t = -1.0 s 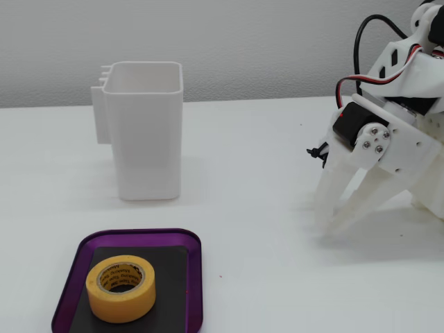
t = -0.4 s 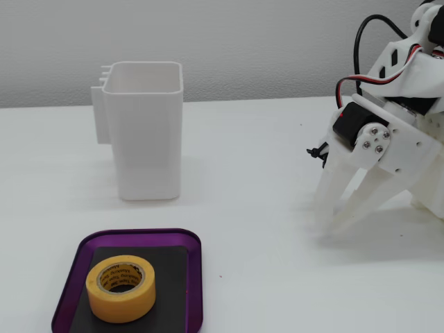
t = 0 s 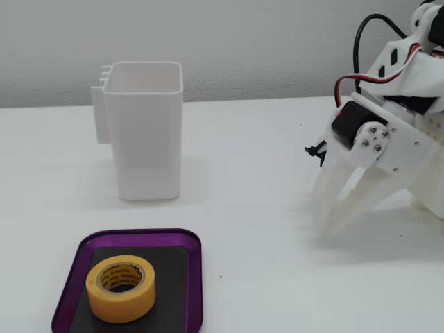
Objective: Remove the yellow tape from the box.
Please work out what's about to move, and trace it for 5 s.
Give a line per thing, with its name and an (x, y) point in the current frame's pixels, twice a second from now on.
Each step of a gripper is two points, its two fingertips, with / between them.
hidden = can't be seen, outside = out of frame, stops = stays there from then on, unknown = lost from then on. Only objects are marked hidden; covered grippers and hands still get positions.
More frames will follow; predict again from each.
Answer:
yellow tape roll: (121, 289) (121, 289) (121, 289) (121, 289) (121, 289) (121, 289) (130, 286) (132, 226) (159, 132) (233, 143) (261, 205)
white robot gripper: (317, 229)/(325, 234) (286, 169)/(292, 178) (219, 206)/(257, 203) (179, 216)/(220, 213) (138, 225)/(182, 224) (114, 239)/(160, 237) (145, 278)/(178, 273) (149, 222)/(171, 226) (177, 132)/(197, 142) (243, 140)/(264, 153) (259, 195)/(290, 203)

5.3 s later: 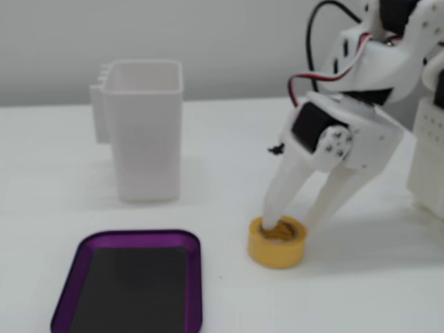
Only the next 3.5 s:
white robot gripper: (268, 228)/(305, 233) (275, 213)/(313, 225) (282, 199)/(320, 216) (300, 208)/(320, 219) (312, 212)/(319, 219) stops

